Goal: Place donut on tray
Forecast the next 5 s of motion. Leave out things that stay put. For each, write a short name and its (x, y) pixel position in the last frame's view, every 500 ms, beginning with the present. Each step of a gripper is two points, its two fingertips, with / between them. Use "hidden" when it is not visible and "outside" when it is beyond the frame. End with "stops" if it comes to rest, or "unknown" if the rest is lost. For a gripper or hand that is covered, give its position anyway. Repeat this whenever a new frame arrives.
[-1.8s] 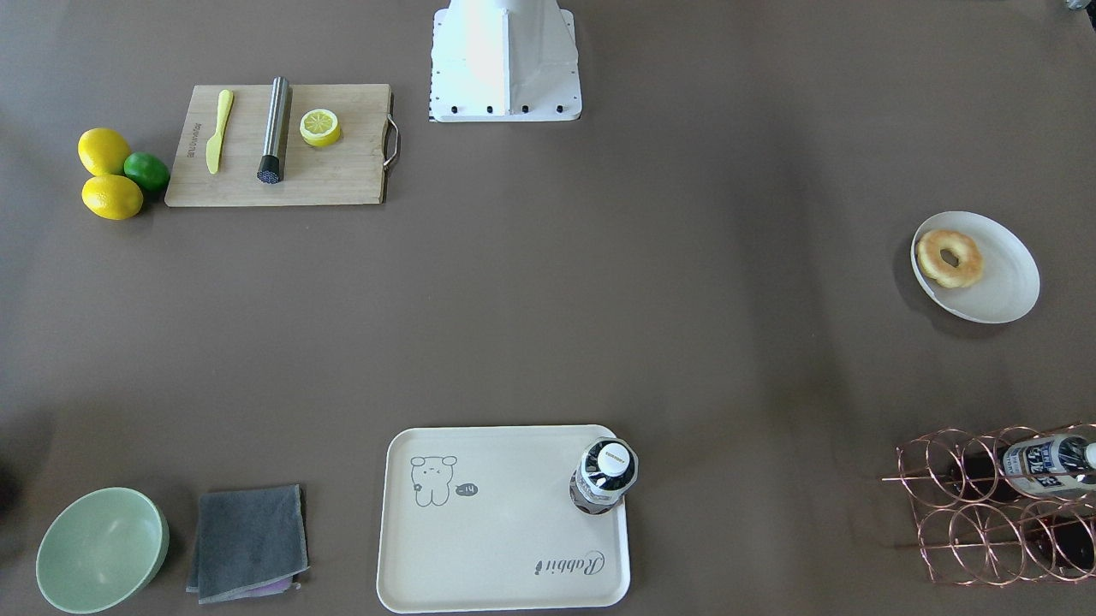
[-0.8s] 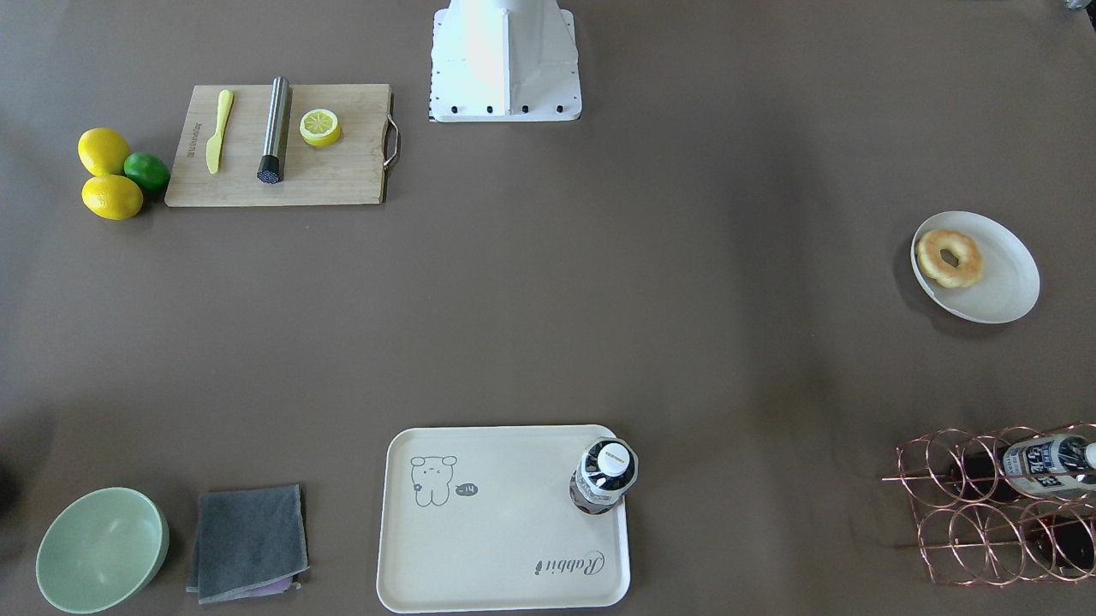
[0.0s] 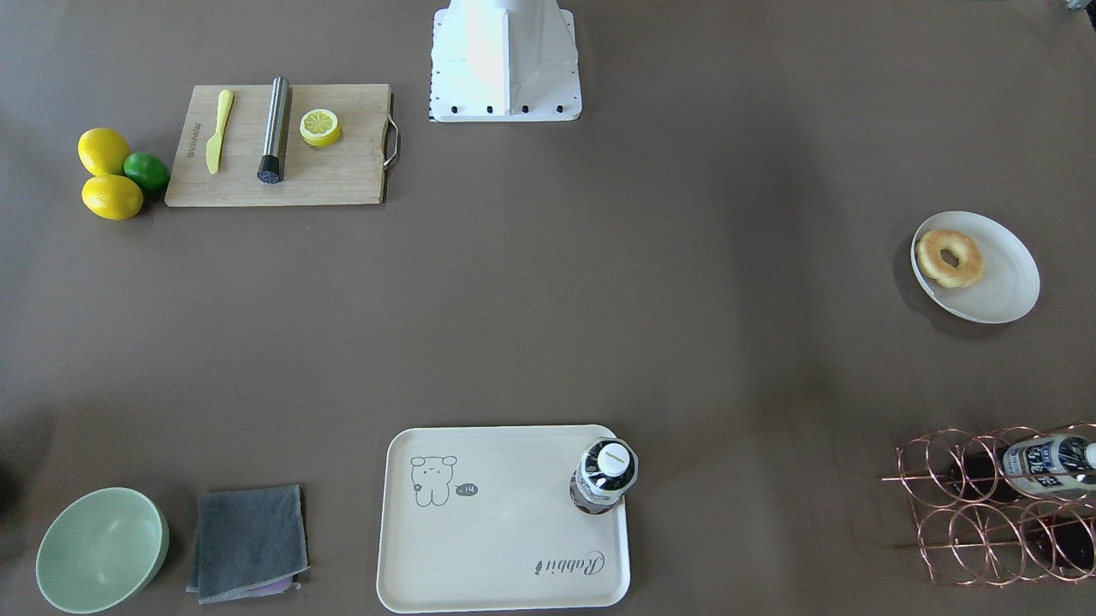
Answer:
golden donut: (949, 258) (949, 258) (949, 258) (949, 258) (946, 256) (936, 245) (915, 248) (838, 254) (717, 256) (607, 247) (503, 232)
white plate: (974, 267) (974, 267) (974, 267) (974, 267) (972, 265) (961, 255) (943, 258) (866, 263) (742, 262) (632, 250) (528, 233)
robot's left gripper: outside outside outside outside/(1057, 265) (1064, 279)/(1019, 264) (1021, 268)/(1015, 266) (1000, 267)/(998, 266) (954, 265)/(952, 265) (816, 256)/(813, 255) (663, 242)/(660, 242) (544, 199)/(542, 199)

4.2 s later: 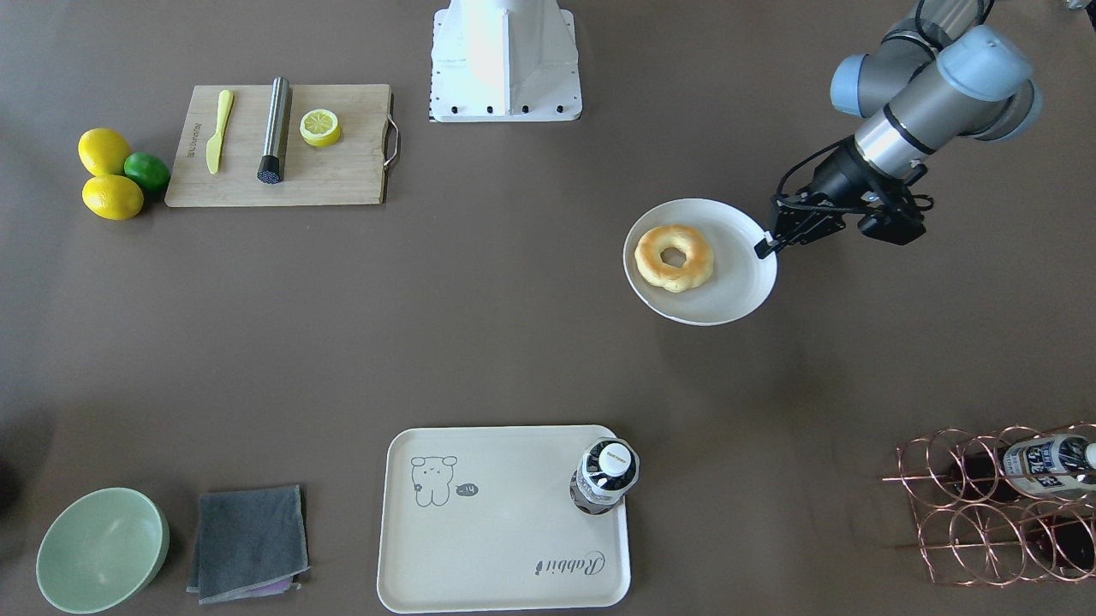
golden donut: (675, 257) (570, 242) (466, 227) (416, 221) (406, 221) stops
white plate: (699, 262) (595, 244) (491, 227) (441, 219) (430, 218) stops
robot's left gripper: (758, 254)/(756, 254) (612, 225)/(609, 225) (525, 192)/(523, 192) (498, 193)/(496, 194) (484, 188)/(482, 189) stops
robot's right gripper: outside outside (16, 236)/outside (195, 206)/(162, 198) (323, 172)/(293, 159) (372, 155)/(353, 146) (390, 156)/(378, 150) (393, 160)/(380, 154) (390, 170)/(377, 164) (392, 177)/(380, 171) (390, 175)/(389, 174)

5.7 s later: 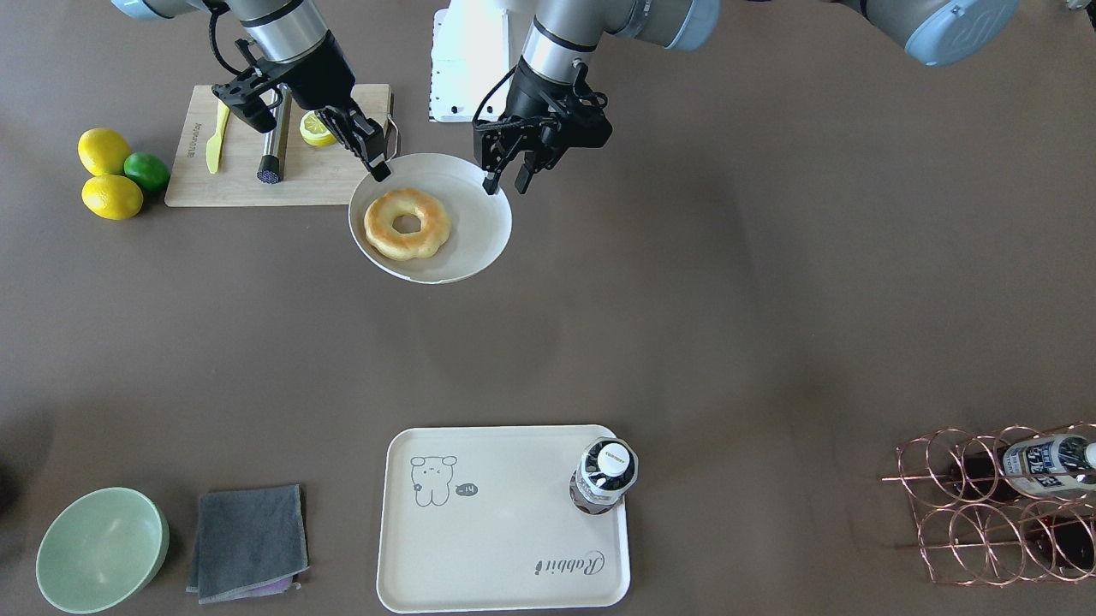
golden donut: (406, 224) (394, 246) (395, 292) (415, 377) (435, 461) (447, 525) (449, 548) stops
white plate: (430, 217) (419, 241) (421, 289) (442, 376) (464, 464) (475, 525) (475, 542) stops
robot's left gripper: (515, 191)/(492, 192) (608, 206)/(552, 204) (754, 225)/(698, 215) (909, 231)/(854, 213) (977, 226)/(924, 204) (992, 221)/(938, 199) (993, 220)/(939, 198) (1009, 226)/(955, 204) outside/(1048, 218) outside outside
robot's right gripper: (384, 177)/(383, 177) (383, 181)/(382, 181) (375, 236)/(374, 235) (388, 309)/(387, 307) (439, 390)/(439, 388) (454, 456)/(453, 455) (457, 473)/(455, 467) (437, 468)/(409, 431) (291, 435)/(246, 396) (16, 355)/outside outside

